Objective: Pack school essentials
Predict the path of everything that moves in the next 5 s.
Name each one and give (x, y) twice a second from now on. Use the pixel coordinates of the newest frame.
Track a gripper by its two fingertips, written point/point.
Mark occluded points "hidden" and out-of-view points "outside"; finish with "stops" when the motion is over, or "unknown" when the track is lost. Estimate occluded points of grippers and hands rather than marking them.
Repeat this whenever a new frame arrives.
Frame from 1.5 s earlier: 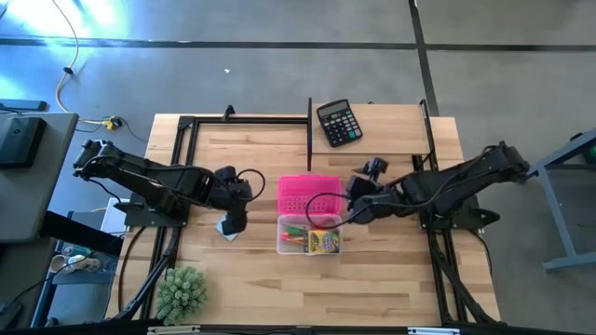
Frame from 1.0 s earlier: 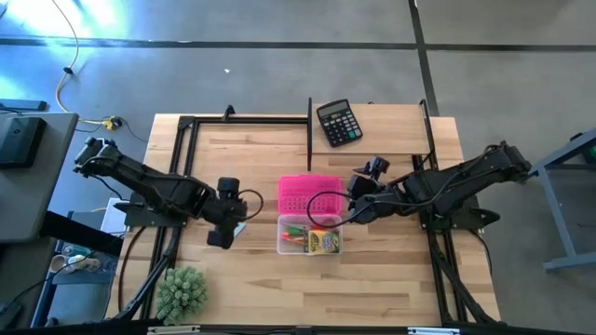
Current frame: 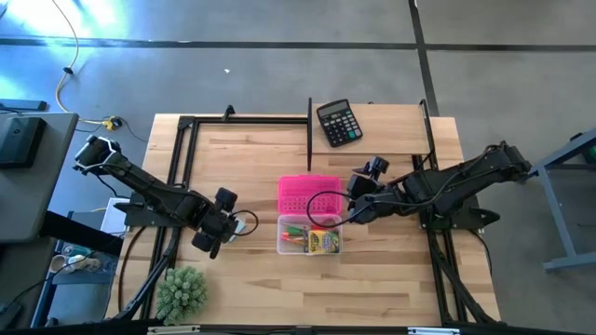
robot's left gripper: (231, 214)/(223, 230) (228, 214)/(220, 230) (227, 211)/(220, 227) (228, 209)/(222, 225) (230, 211)/(220, 231) (232, 213)/(221, 235) (235, 218)/(222, 239) (238, 216)/(225, 236) (237, 217)/(224, 237) (236, 219)/(226, 236) (249, 221)/(241, 238)

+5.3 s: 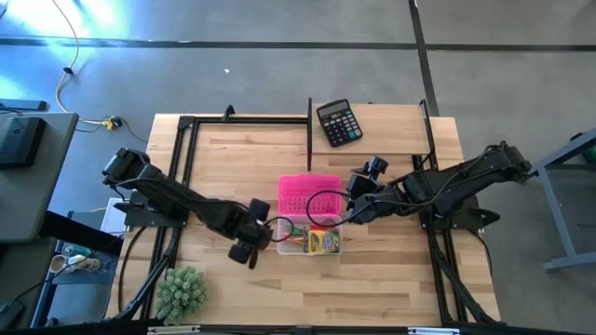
light blue sticky note pad: hidden (273, 233) (284, 233) (295, 233) stops
robot's left gripper: (265, 225)/(257, 243) (289, 228)/(283, 248) (297, 224)/(294, 244) (297, 223)/(295, 244) (297, 220)/(295, 245) (296, 217)/(294, 242) (295, 213)/(292, 240) (285, 206)/(283, 232) (273, 189)/(276, 213) (268, 179)/(275, 198) (263, 171)/(273, 188)
robot's right gripper: (341, 194)/(351, 172) (341, 194)/(351, 172) (341, 194)/(351, 172) (340, 194)/(351, 172) (340, 194)/(351, 172) (340, 194)/(351, 172) (340, 194)/(350, 172) (339, 194)/(350, 172) (321, 190)/(333, 169) (327, 172)/(342, 156) (332, 174)/(350, 164)

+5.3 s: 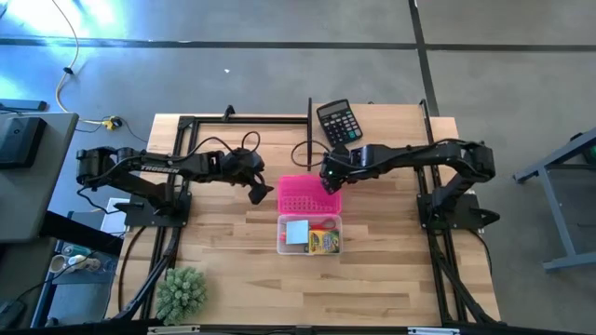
light blue sticky note pad: (297, 233) (297, 233) (297, 233) (297, 233) (297, 232) (300, 234) (306, 240) stops
yellow crayon box: (323, 241) (323, 241) (323, 241) (323, 241) (324, 241) (327, 242) (334, 243) stops
robot's left gripper: (264, 171)/(273, 188) (264, 171)/(274, 188) (265, 170)/(275, 187) (265, 170)/(275, 187) (265, 170)/(274, 187) (265, 170)/(274, 187) (265, 171)/(274, 189) (269, 183)/(272, 200) (272, 187)/(274, 203) stops
robot's right gripper: (333, 180)/(348, 171) (345, 196)/(356, 188) (334, 193)/(346, 189) (335, 188)/(344, 185) (335, 189)/(339, 187) (336, 185)/(337, 185) (335, 185)/(335, 185) (331, 185)/(332, 185) (330, 187)/(331, 186) (327, 189)/(333, 187) (329, 192)/(334, 189)

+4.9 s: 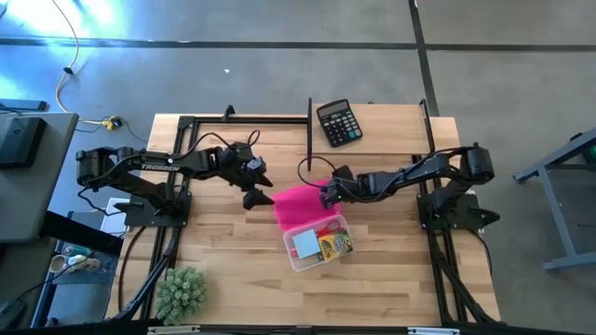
light blue sticky note pad: (306, 244) (308, 244) (314, 243) (313, 246) (312, 248) (312, 248) (314, 248) (317, 248) (318, 250) (325, 254) (334, 258)
clear pencil box with pink lid: (313, 223) (314, 223) (316, 223) (314, 225) (312, 226) (311, 226) (314, 227) (316, 227) (317, 230) (324, 234) (333, 240)
yellow crayon box: (334, 245) (337, 245) (342, 241) (340, 241) (339, 241) (338, 240) (341, 238) (343, 236) (343, 236) (349, 238) (356, 239)
red-handled scissors: (324, 232) (326, 232) (329, 229) (326, 230) (325, 231) (324, 230) (326, 229) (328, 229) (328, 230) (332, 233) (339, 236)
robot's left gripper: (272, 187)/(274, 203) (272, 187)/(274, 203) (272, 187)/(274, 203) (270, 189)/(273, 204) (269, 197)/(272, 210) (277, 204)/(281, 215) (283, 210)/(286, 222) (284, 210)/(286, 222) (288, 213)/(289, 226) (295, 218)/(294, 235) (302, 229)/(301, 246)
robot's right gripper: (328, 191)/(334, 189) (331, 191)/(332, 190) (332, 187)/(332, 187) (326, 187)/(326, 187) (320, 186)/(320, 186) (319, 185)/(319, 185) (319, 185)/(319, 185) (315, 190)/(320, 185) (316, 187)/(323, 181) (319, 186)/(325, 179) (318, 191)/(324, 185)

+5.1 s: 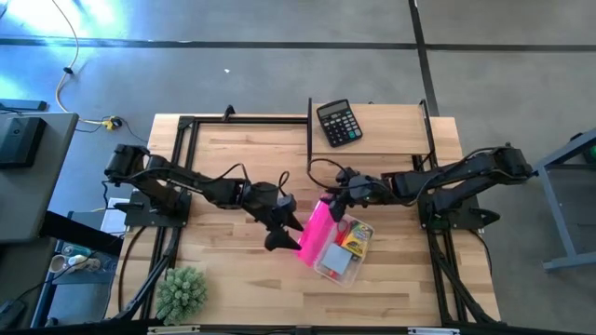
light blue sticky note pad: (336, 259) (360, 301) (365, 311) (365, 310) (360, 300) (351, 282) (347, 273) (346, 272) (346, 271) (346, 272) (346, 276)
clear pencil box with pink lid: (335, 241) (359, 276) (366, 285) (366, 285) (359, 275) (347, 255) (344, 246) (343, 245) (341, 243) (339, 244) (331, 248)
yellow crayon box: (358, 239) (389, 291) (396, 304) (396, 304) (389, 290) (377, 265) (373, 255) (371, 253) (370, 252) (367, 250) (362, 251)
red-handled scissors: (341, 236) (373, 281) (381, 291) (382, 291) (374, 279) (362, 256) (358, 247) (357, 246) (355, 244) (353, 245) (346, 248)
robot's left gripper: (303, 231)/(301, 248) (304, 232)/(301, 251) (304, 231)/(301, 250) (300, 227)/(299, 245) (292, 207)/(292, 225) (279, 189)/(278, 208) stops
robot's right gripper: (319, 198)/(324, 191) (339, 215)/(344, 209) (346, 237)/(350, 231) (350, 254)/(355, 248) (346, 246)/(352, 240) (334, 222)/(339, 216) (326, 207)/(330, 201) (330, 201)/(336, 194) (354, 196)/(361, 191) (349, 200)/(357, 195) (327, 205)/(333, 200)

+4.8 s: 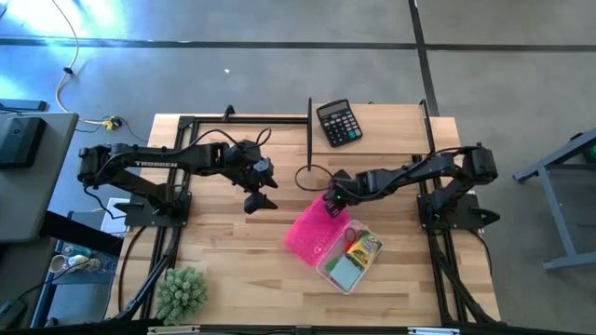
light blue sticky note pad: (346, 274) (347, 279) (347, 279) (347, 279) (347, 279) (346, 278) (342, 270) (349, 258) stops
clear pencil box with pink lid: (333, 245) (329, 252) (329, 252) (329, 252) (329, 252) (327, 251) (320, 246) (323, 238) (329, 239) stops
yellow crayon box: (364, 250) (360, 251) (360, 251) (360, 251) (360, 251) (359, 250) (353, 242) (354, 230) stops
red-handled scissors: (349, 246) (344, 250) (344, 250) (344, 250) (344, 250) (342, 249) (336, 242) (337, 234) stops
robot's left gripper: (277, 188)/(277, 207) (274, 190)/(274, 209) (274, 201)/(272, 221) (283, 209)/(281, 229) (288, 213)/(289, 232) (288, 219)/(288, 238) (286, 225)/(285, 245) (285, 226)/(285, 245) (291, 227)/(291, 245) (297, 229)/(294, 249) (301, 225)/(299, 245)
robot's right gripper: (334, 200)/(340, 196) (323, 209)/(328, 203) (331, 213)/(336, 206) (357, 242)/(362, 234) (375, 267)/(382, 261) (376, 267)/(384, 262) (366, 250)/(374, 245) (366, 233)/(374, 228) stops

